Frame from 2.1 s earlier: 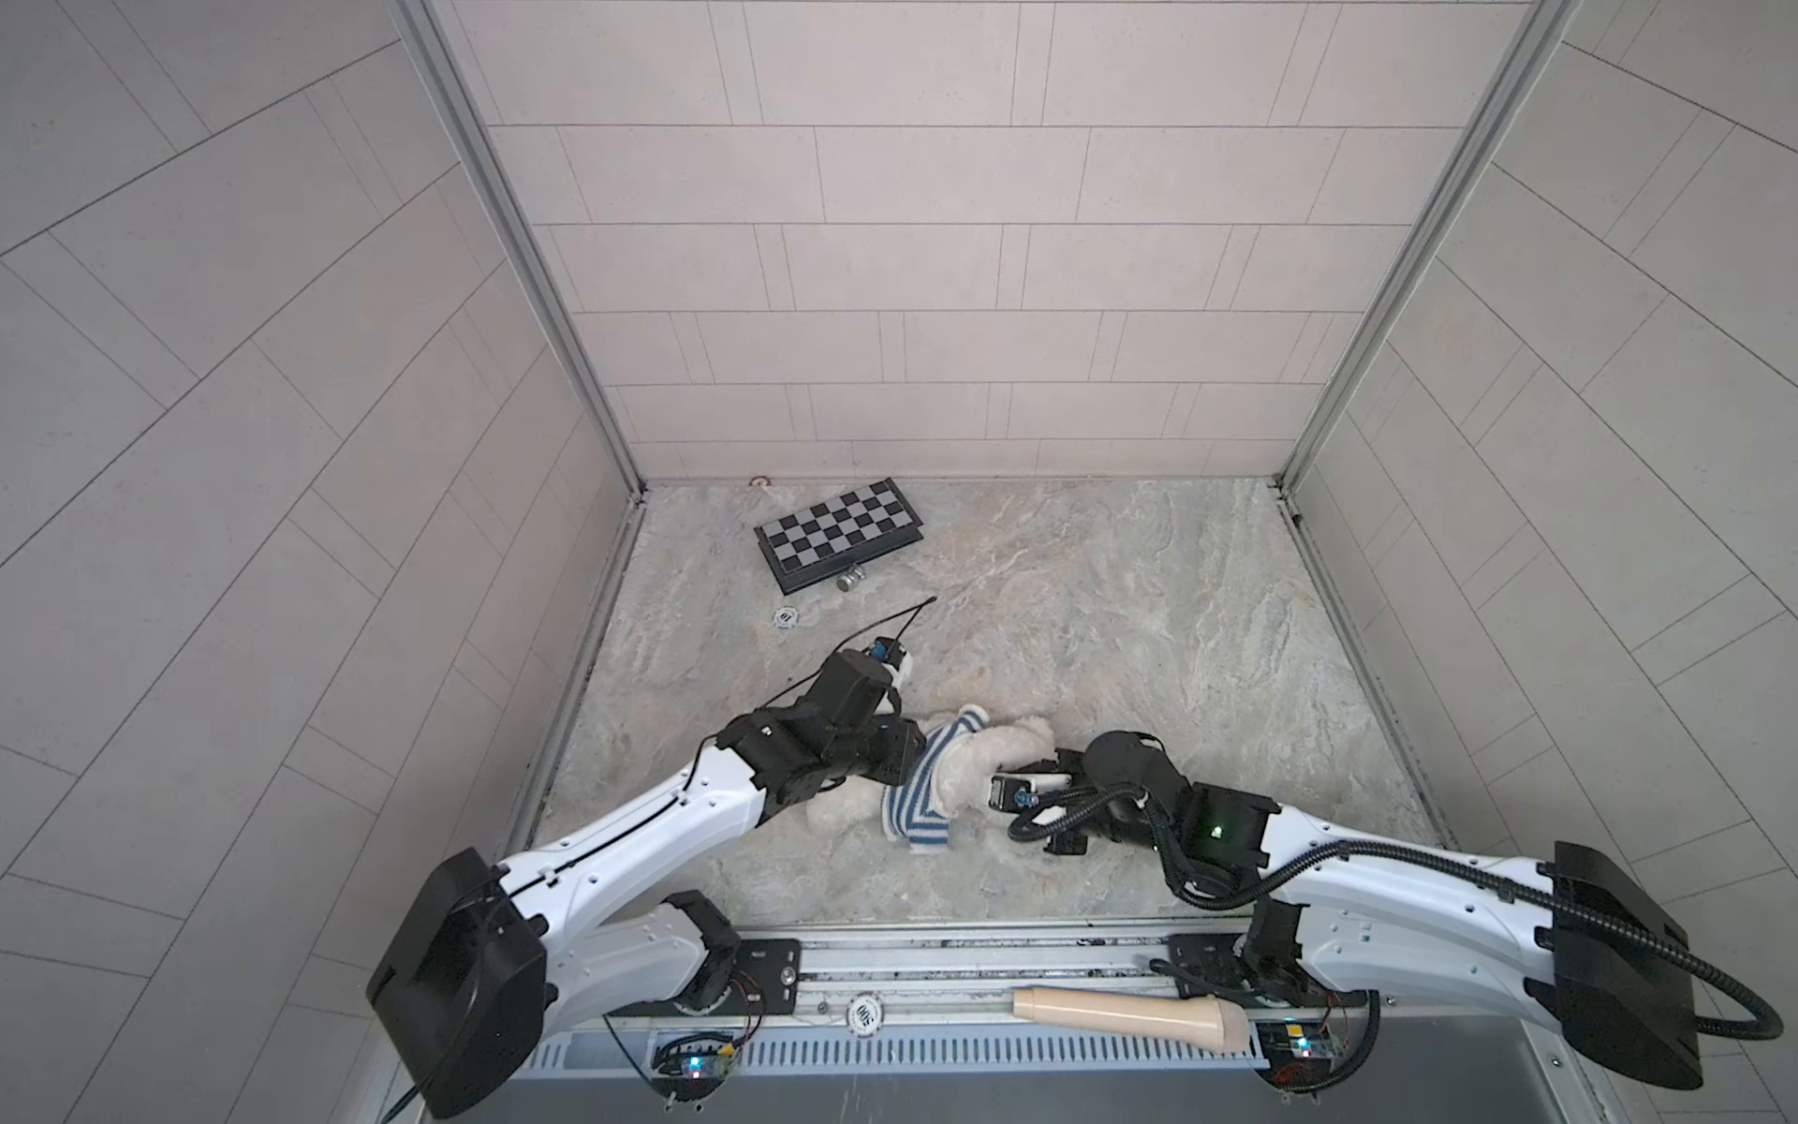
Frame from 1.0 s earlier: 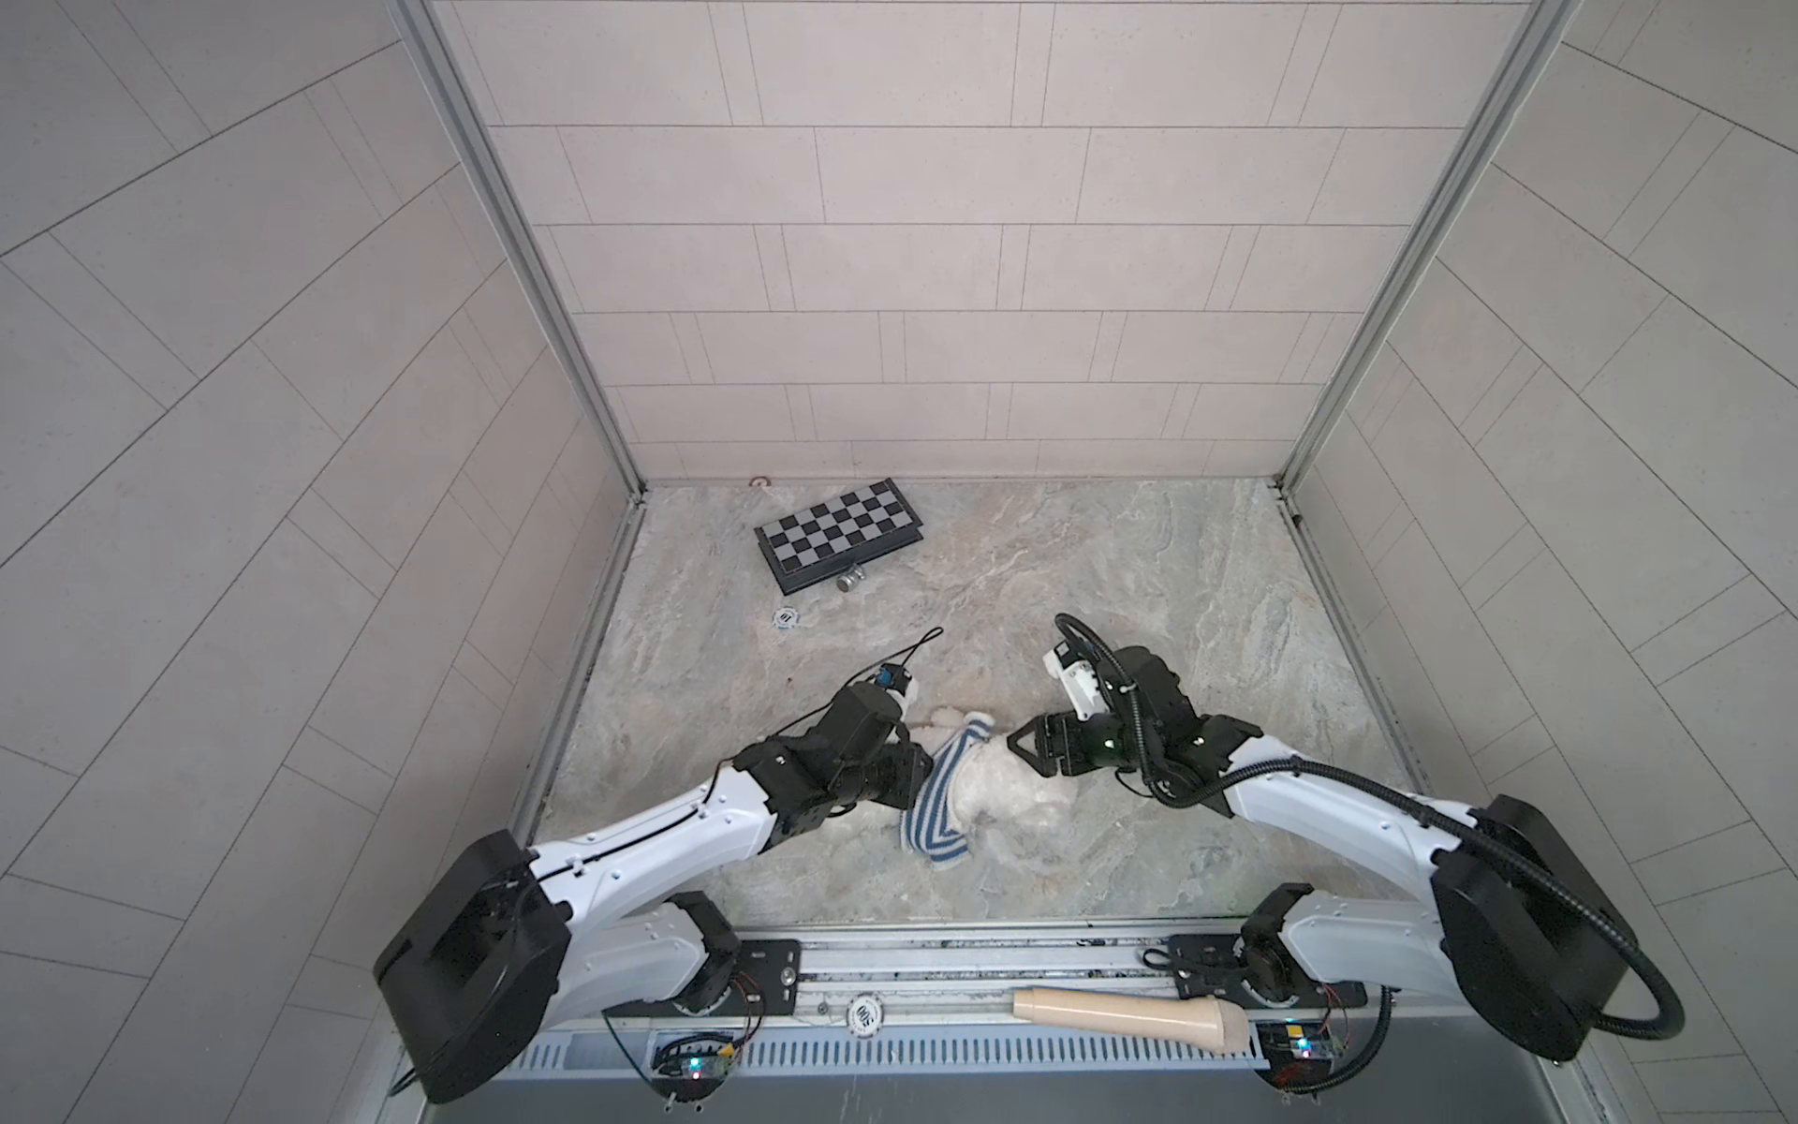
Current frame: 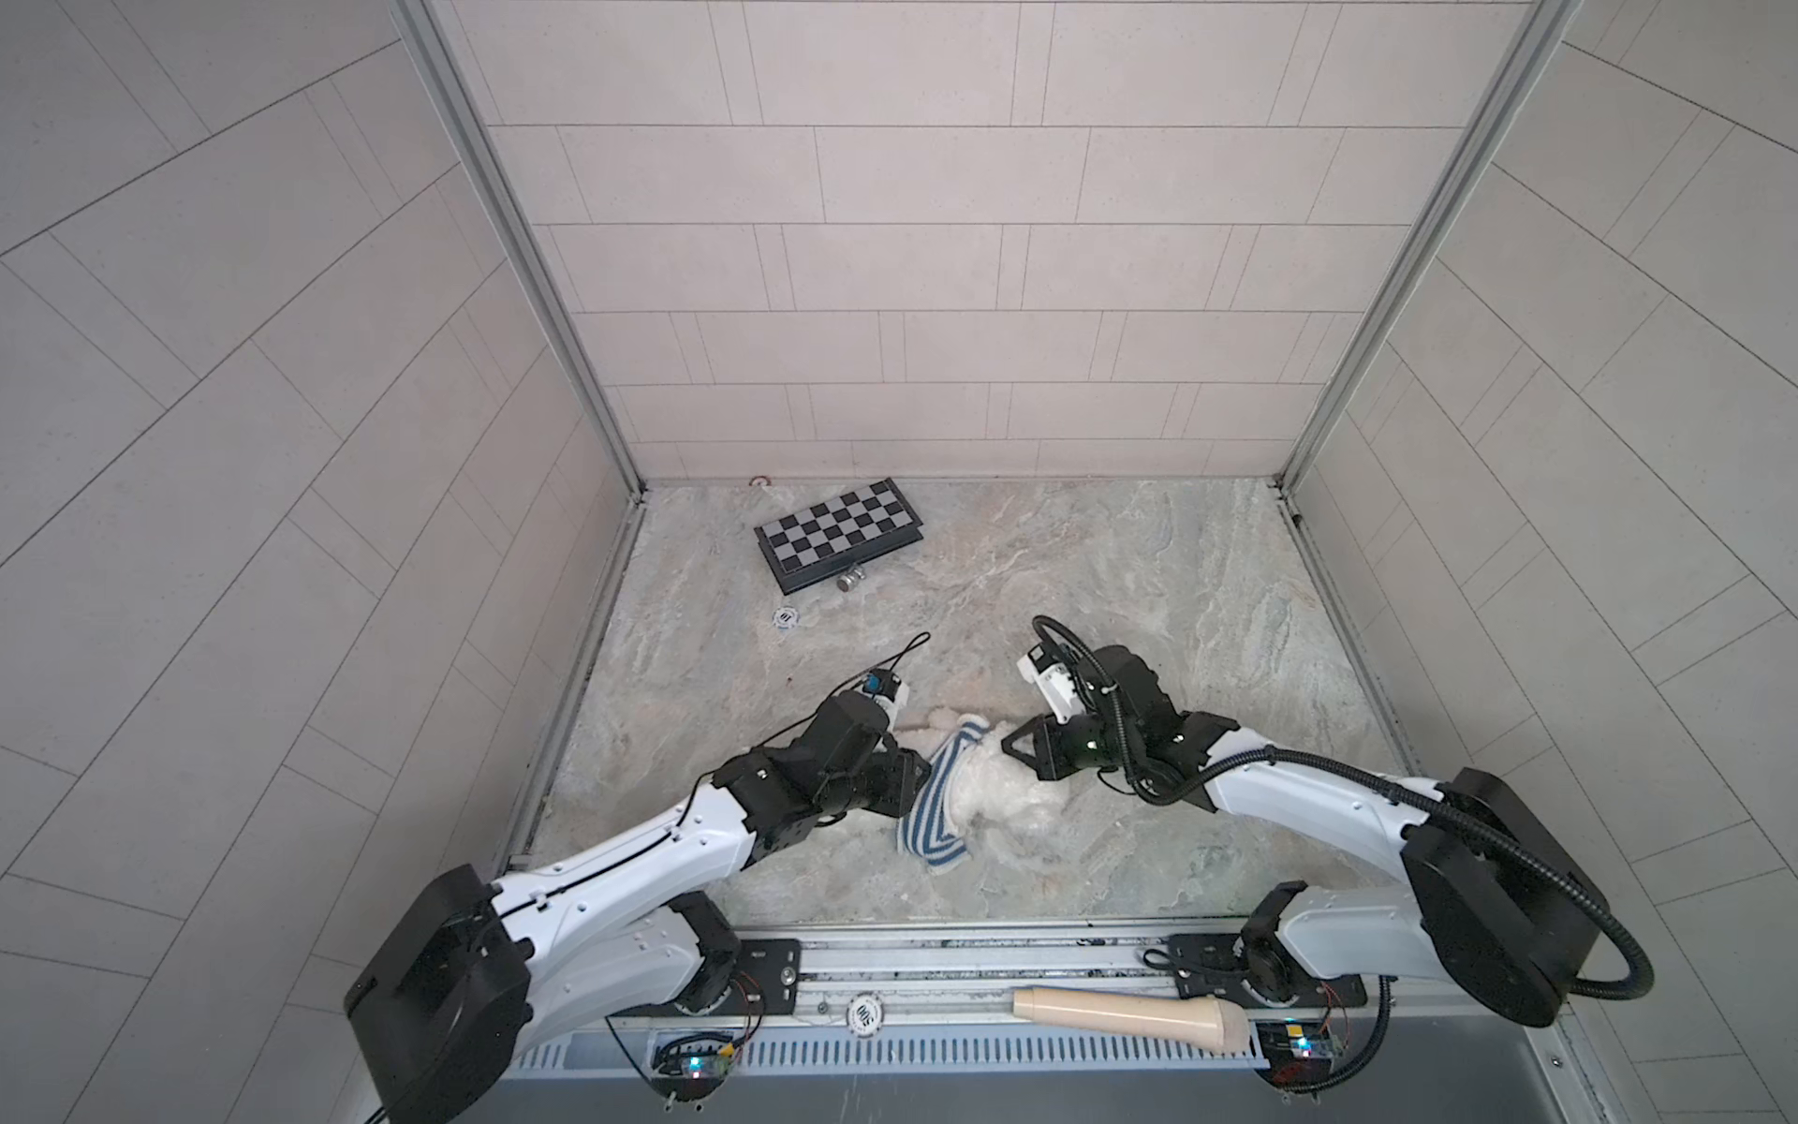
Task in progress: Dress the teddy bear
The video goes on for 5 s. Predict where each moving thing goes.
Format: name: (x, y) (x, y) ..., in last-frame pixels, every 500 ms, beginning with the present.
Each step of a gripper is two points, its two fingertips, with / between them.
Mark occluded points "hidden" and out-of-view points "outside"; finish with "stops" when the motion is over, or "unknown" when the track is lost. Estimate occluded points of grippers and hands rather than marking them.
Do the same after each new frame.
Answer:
white teddy bear: (961, 778) (939, 721) (925, 771) (927, 781) (927, 778) (927, 776) (924, 776) (922, 776) (921, 776) (923, 765) (924, 754)
blue and white striped sweater: (935, 792) (930, 735) (930, 780) (930, 792) (929, 792) (927, 792) (924, 792) (920, 790) (919, 790) (929, 776) (940, 762)
left gripper: (930, 770)/(919, 795) (900, 700)/(895, 717) (911, 708)/(905, 724) (914, 722)/(906, 736) (904, 719)/(898, 733) (903, 717)/(898, 731) (910, 719)/(905, 733) (910, 719)/(905, 733) (905, 719)/(902, 733) (919, 736)/(913, 755) (933, 752)/(923, 777)
right gripper: (1000, 742)/(1017, 759) (990, 693)/(987, 711) (981, 758)/(992, 787) (985, 771)/(997, 805) (1004, 750)/(1008, 803) (1018, 719)/(990, 763) (973, 730)/(971, 792) (961, 728)/(967, 792) (955, 728)/(969, 776) (966, 728)/(985, 777) (977, 728)/(1002, 778)

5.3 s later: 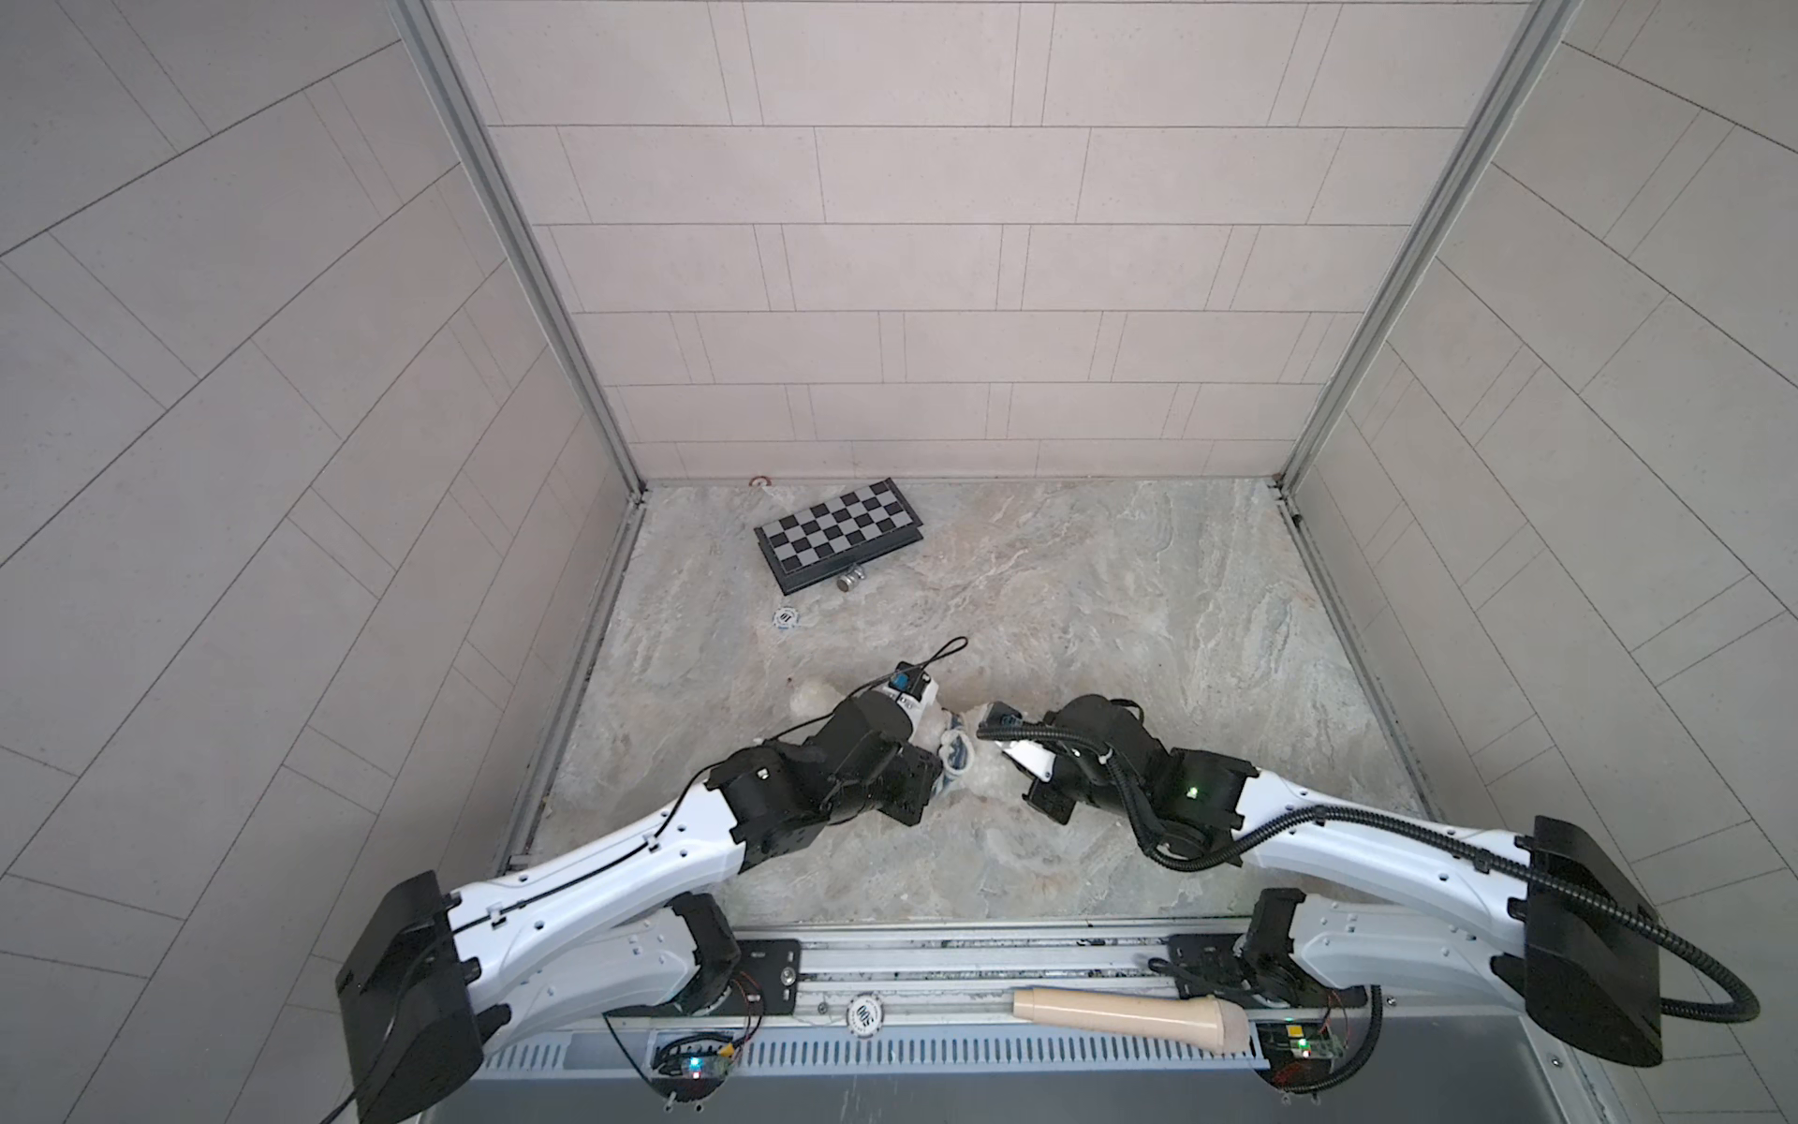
left gripper: (941, 762)/(930, 790) (952, 758)/(940, 786) (955, 757)/(944, 785) (947, 759)/(935, 787) (951, 759)/(940, 787) (957, 761)/(946, 789) (939, 738)/(928, 773) (929, 721)/(917, 758) (909, 701)/(902, 730) (890, 699)/(884, 720) (889, 713)/(881, 729)
right gripper: (983, 728)/(1011, 778) (983, 728)/(1011, 778) (983, 728)/(1011, 778) (983, 728)/(1011, 778) (983, 728)/(1011, 778) (981, 732)/(1009, 783) (1004, 742)/(1019, 791) (1015, 761)/(1020, 805) (1009, 785)/(1019, 814) (1003, 804)/(1014, 824) (1002, 814)/(1014, 831)

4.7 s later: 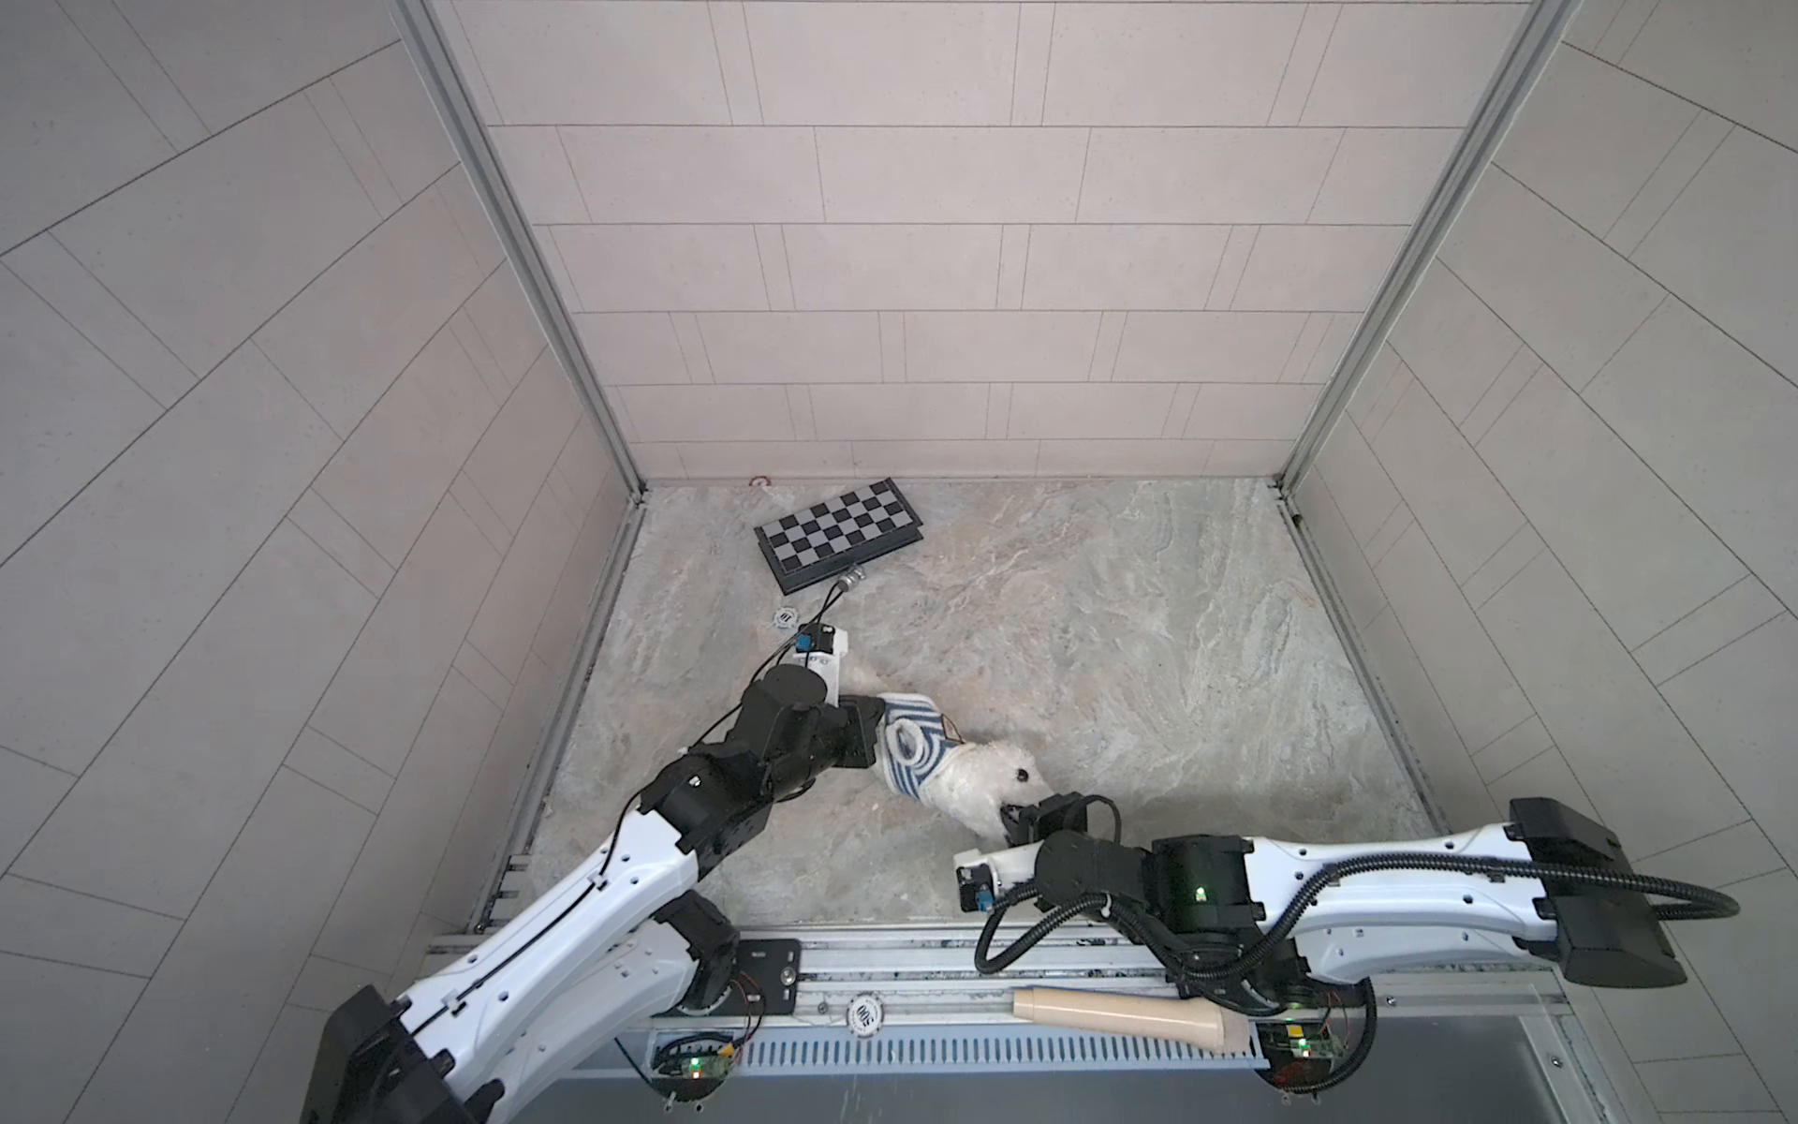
white teddy bear: (941, 759) (943, 771) (940, 801) (932, 804) (923, 774) (932, 747) (948, 738) stops
blue and white striped sweater: (910, 745) (913, 762) (911, 806) (910, 816) (910, 784) (913, 743) (920, 725) stops
right gripper: (1000, 809)/(1011, 829) (1003, 814)/(1014, 832) (1005, 811)/(1016, 830) (1006, 790)/(1017, 814) (1009, 752)/(1020, 787) (1013, 723)/(1012, 756) (1017, 714)/(1004, 739) (1022, 714)/(1008, 738) (1027, 714)/(1013, 737) stops

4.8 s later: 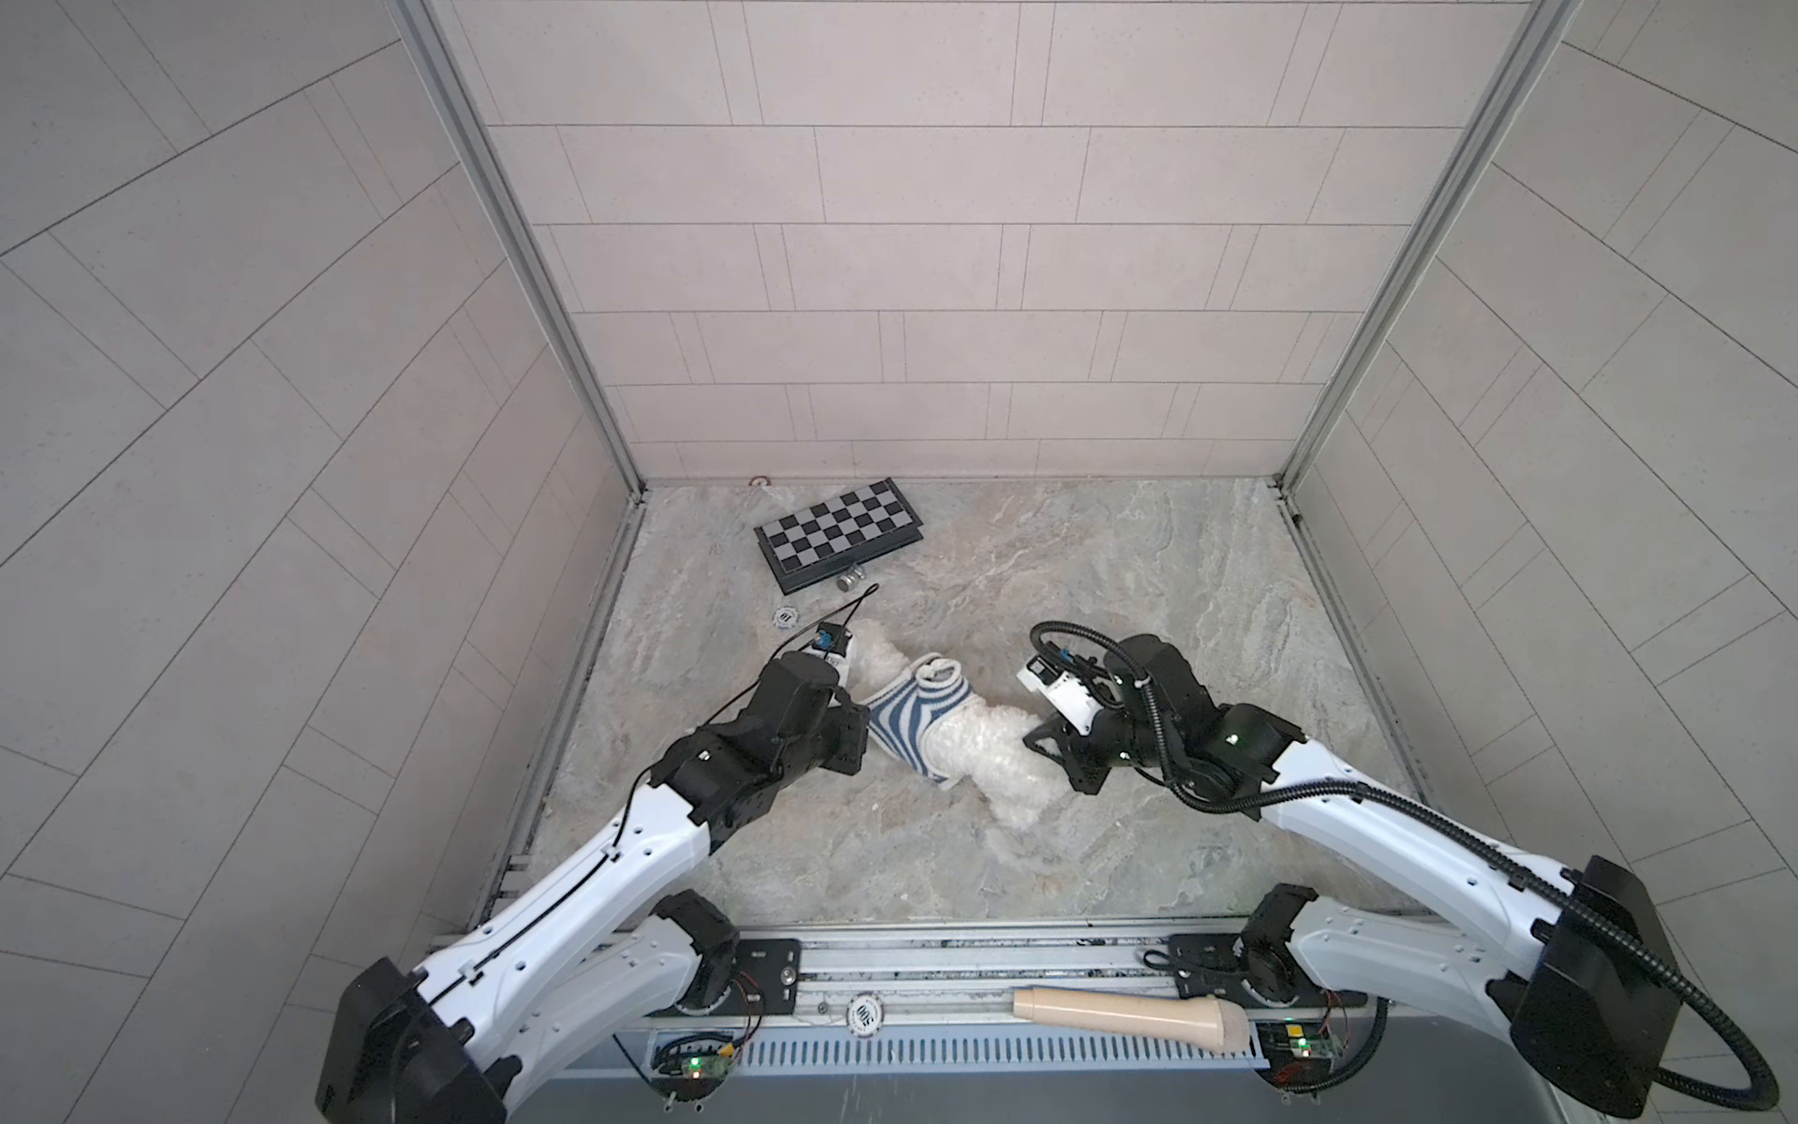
white teddy bear: (955, 728) (967, 730) (958, 728) (941, 730) (939, 739) (943, 746) (960, 754) (981, 774) (988, 784) stops
blue and white striped sweater: (916, 714) (930, 714) (921, 725) (916, 737) (918, 752) (927, 762) (949, 765) (973, 779) stops
left gripper: (868, 711)/(863, 736) (896, 718)/(891, 736) (900, 726)/(892, 738) (904, 715)/(898, 730) (913, 721)/(905, 739) (926, 733)/(916, 752) (950, 750)/(937, 767) (984, 788)/(972, 803) (1002, 810)/(991, 824) (995, 801)/(984, 815) (965, 765)/(954, 782)

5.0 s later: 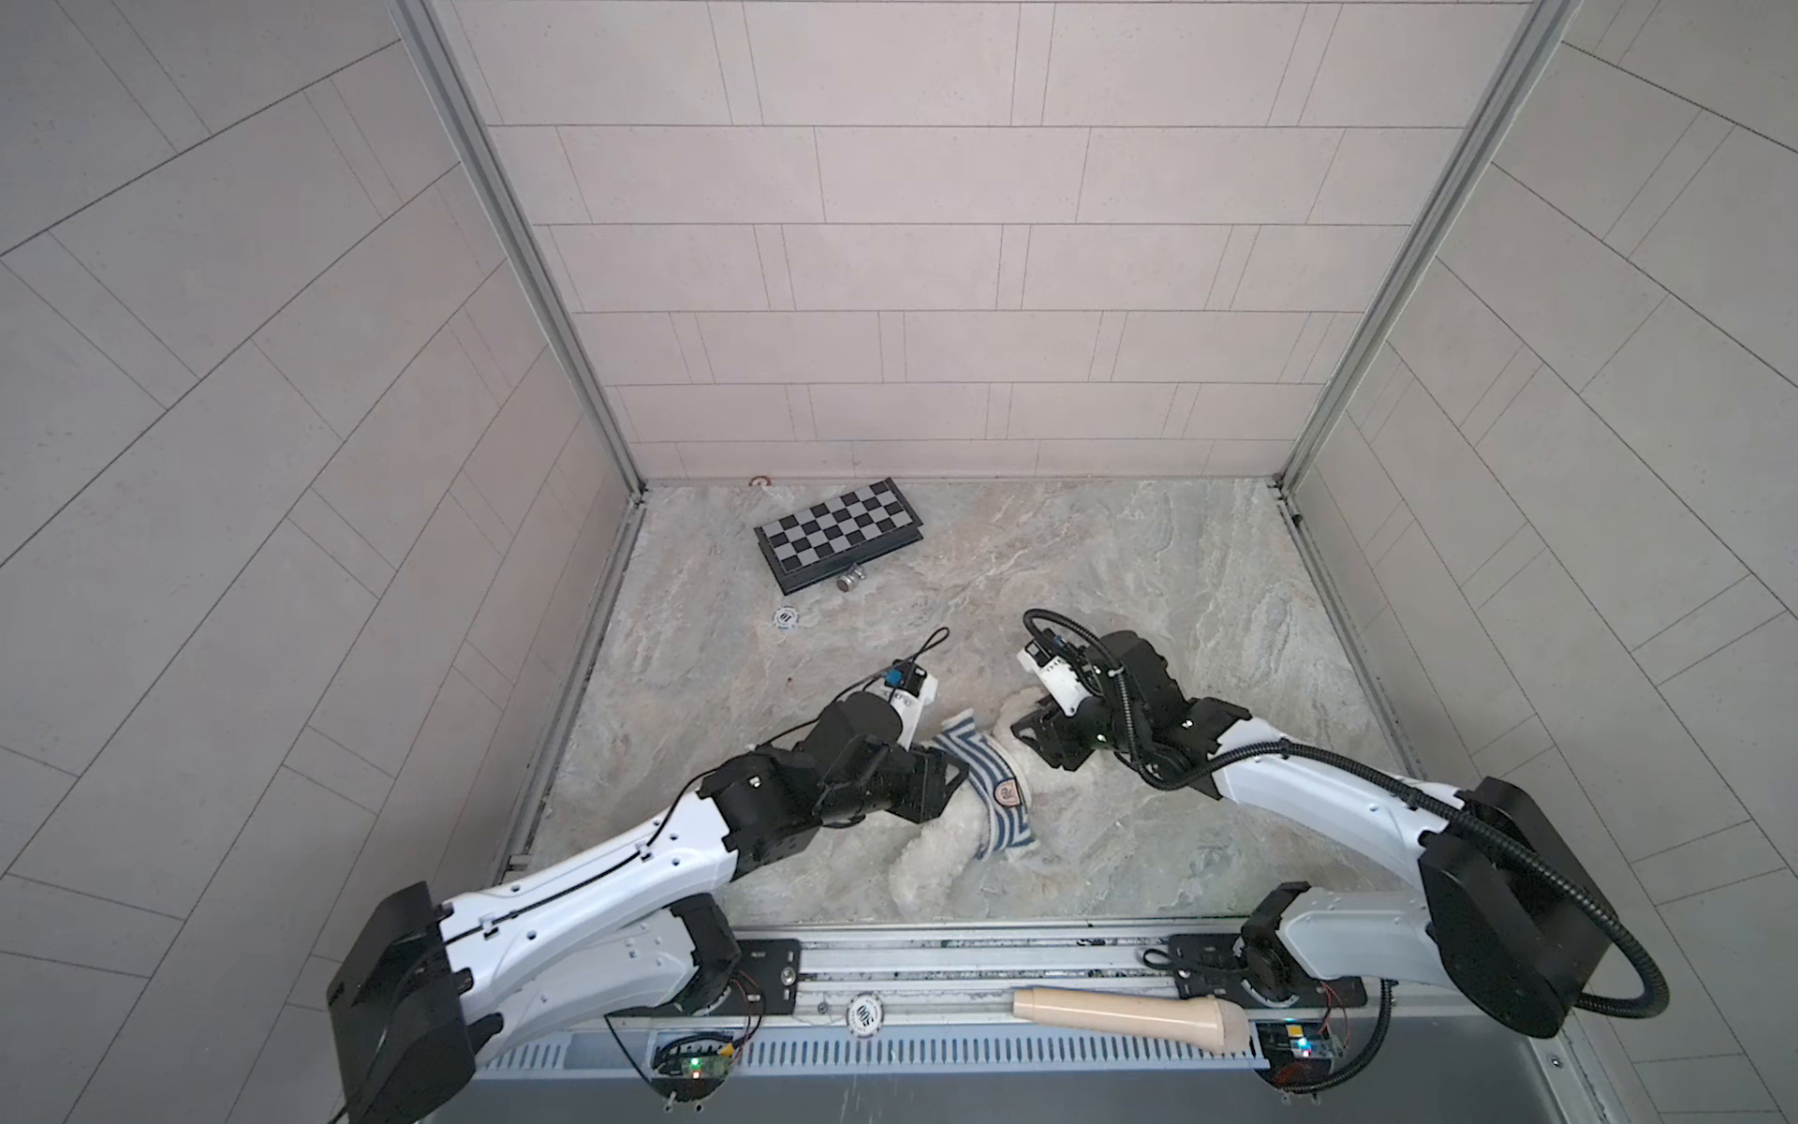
blue and white striped sweater: (986, 784) (983, 787) (980, 791) (975, 800) (970, 809) (952, 802) (941, 797) (935, 797) (931, 809) (936, 803) (942, 797)
left gripper: (966, 767)/(955, 784) (941, 740)/(934, 752) (922, 715)/(919, 723) (948, 699)/(945, 708) (973, 684)/(970, 692) (966, 673)/(961, 682) (961, 670)/(955, 678) (963, 675)/(957, 684) (979, 702)/(971, 710) (967, 720)/(961, 728) (927, 766)/(919, 774)
right gripper: (1011, 722)/(1020, 739) (1013, 709)/(1009, 730) (1013, 698)/(1000, 724) (1007, 708)/(999, 734) (1001, 719)/(997, 744) (1011, 716)/(1005, 765) (1011, 690)/(999, 754) (999, 656)/(982, 723) (990, 684)/(973, 742) (998, 691)/(985, 727) (1006, 691)/(997, 723)

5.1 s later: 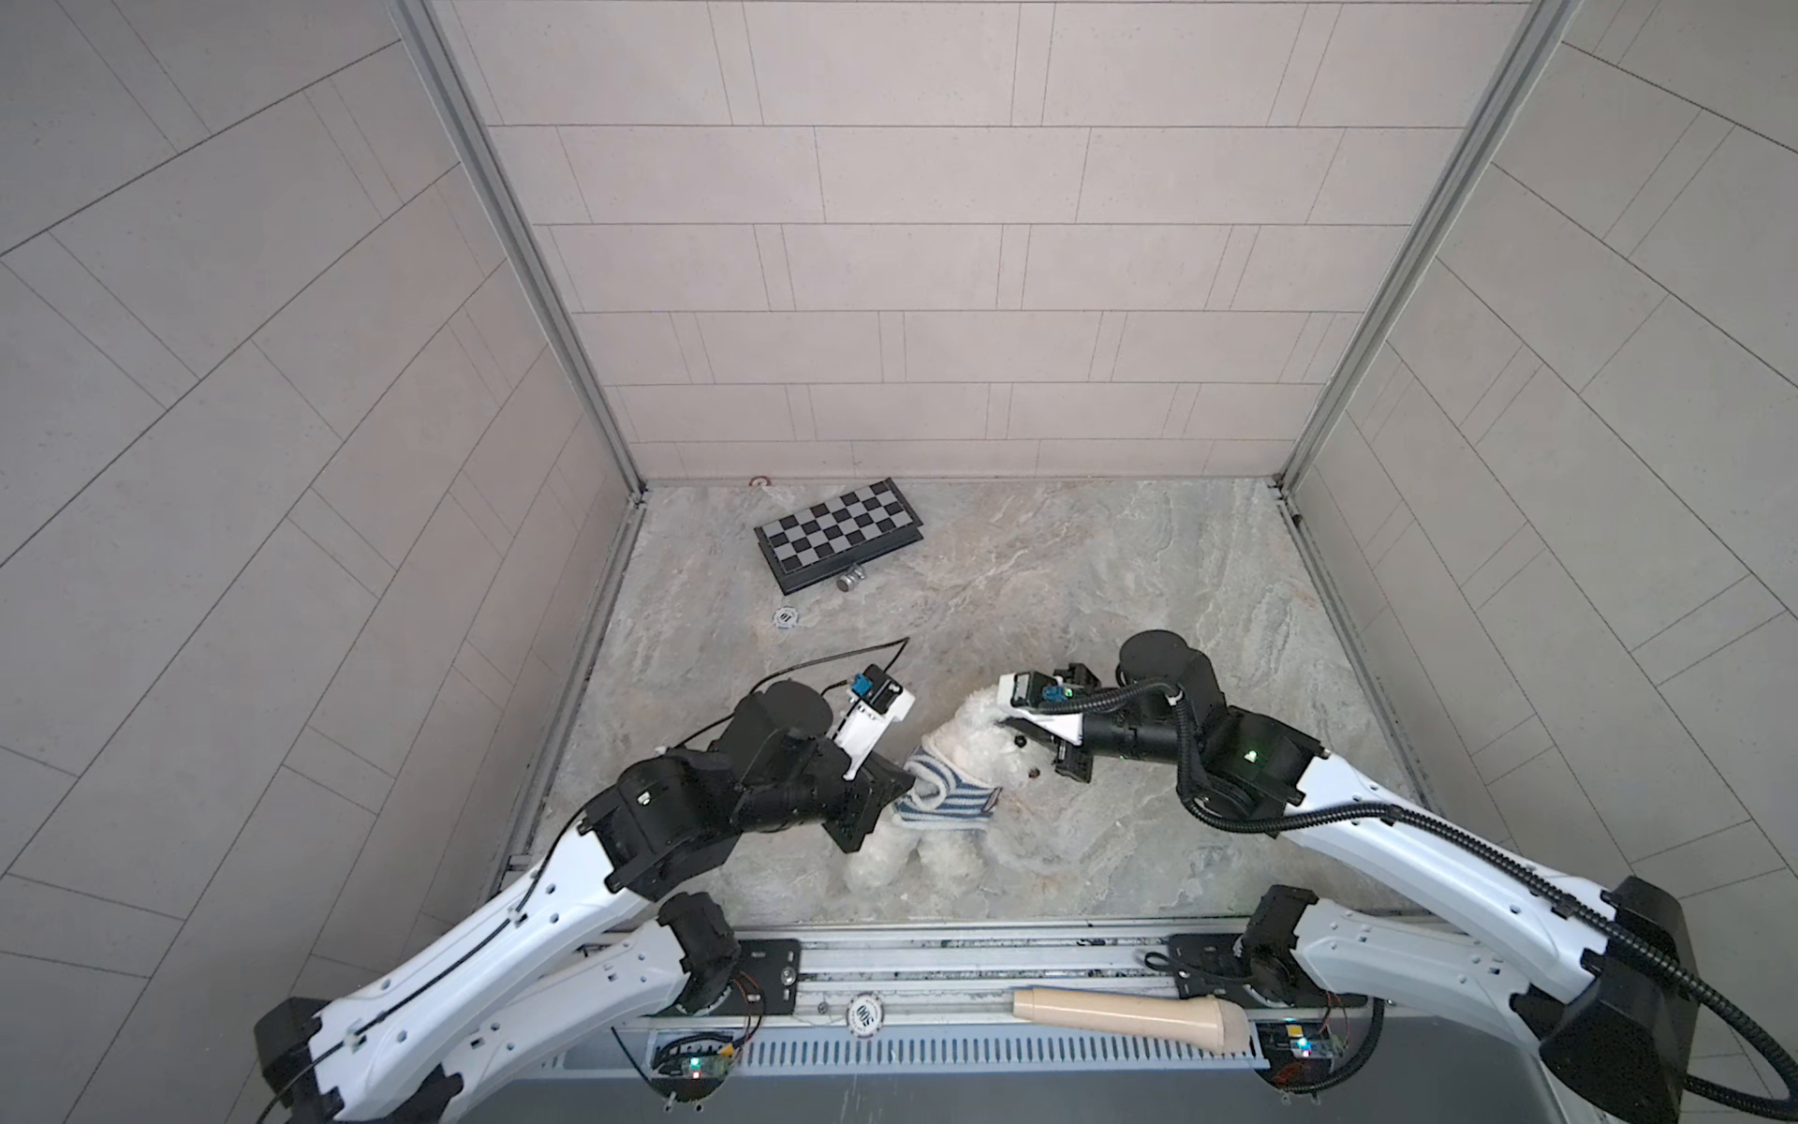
white teddy bear: (958, 773) (958, 773) (958, 773) (964, 764) (978, 741) stops
blue and white striped sweater: (944, 795) (944, 795) (946, 793) (948, 781) (952, 753) (955, 743) (942, 740) stops
left gripper: (916, 778)/(907, 787) (921, 776)/(913, 790) (927, 781)/(918, 793) (928, 779)/(920, 790) (923, 767)/(917, 778) (924, 746)/(920, 758) (900, 737)/(895, 749) (893, 739)/(888, 750) (902, 741)/(896, 752) (902, 750)/(896, 762) (919, 739)/(910, 750)
right gripper: (1008, 691)/(1000, 722) (1008, 691)/(1000, 722) (1010, 691)/(1000, 722) (1019, 691)/(1007, 718) (1038, 689)/(1025, 707) (1047, 691)/(1033, 705) (1057, 707)/(1041, 721) stops

